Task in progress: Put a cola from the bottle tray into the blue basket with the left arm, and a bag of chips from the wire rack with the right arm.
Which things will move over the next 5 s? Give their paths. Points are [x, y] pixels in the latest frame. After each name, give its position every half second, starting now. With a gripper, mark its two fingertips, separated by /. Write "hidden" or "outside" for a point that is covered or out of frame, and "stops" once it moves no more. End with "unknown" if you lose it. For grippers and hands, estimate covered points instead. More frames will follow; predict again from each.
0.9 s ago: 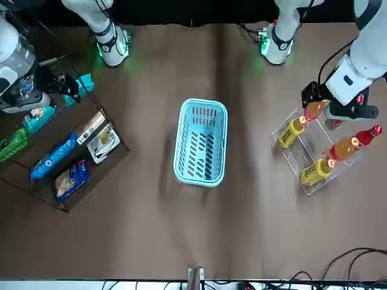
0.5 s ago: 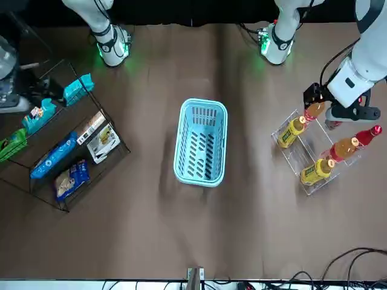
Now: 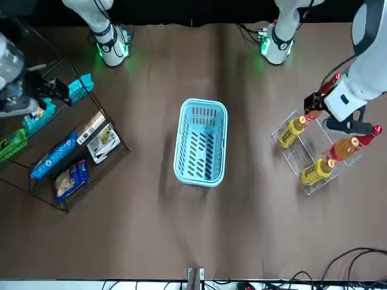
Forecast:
teal bag of chips: [39, 118] [39, 118] [39, 118] [39, 118] hidden hidden hidden [39, 109] [49, 105] [81, 103] [118, 114]
red-labelled cola bottle: [340, 115] [340, 115] [340, 115] [340, 115] [340, 115] [340, 115] [340, 115] [340, 115] [341, 115] [342, 114] [355, 104]
left gripper: [69, 104]/[63, 92] [61, 104]/[51, 97] [39, 121]/[51, 108] [33, 124]/[50, 109] [33, 124]/[49, 110] [36, 122]/[46, 113] [35, 118]/[43, 111] [36, 112]/[44, 105] [46, 106]/[54, 100] [77, 105]/[85, 100] [114, 115]/[122, 111]
right gripper: [310, 115]/[325, 123] [332, 106]/[345, 119] [347, 102]/[359, 114] [348, 97]/[361, 110] [350, 96]/[362, 108] [351, 97]/[361, 107] [352, 98]/[360, 105] [352, 99]/[359, 105] [353, 100]/[359, 106] [353, 99]/[360, 105] [368, 87]/[375, 93]

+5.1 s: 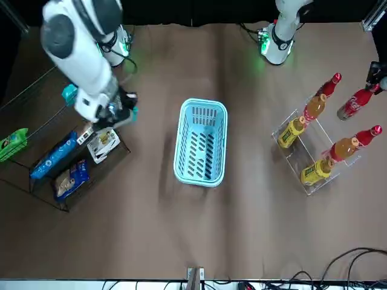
teal bag of chips: [123, 115] [163, 134] [189, 148] [198, 164] [203, 175] stops
red-labelled cola bottle: [357, 103] [362, 93] [333, 95] [297, 99] [261, 111] [223, 121] [207, 125] [203, 128] hidden hidden hidden
left gripper: [119, 117]/[127, 112] [159, 134]/[168, 130] [183, 147]/[193, 144] [184, 156]/[201, 151] [173, 161]/[191, 155] [129, 151]/[146, 142] [79, 126]/[88, 117] [82, 107]/[78, 93] [85, 101]/[80, 87] [85, 99]/[79, 86] [80, 97]/[75, 84]
right gripper: [371, 85]/[377, 91] [376, 73]/[383, 79] [343, 77]/[350, 82] [304, 83]/[312, 87] [262, 97]/[270, 100] [223, 108]/[231, 110] [205, 118]/[213, 120] [199, 124]/[207, 126] [196, 126]/[205, 129] [200, 127]/[216, 130] [238, 126]/[253, 131]

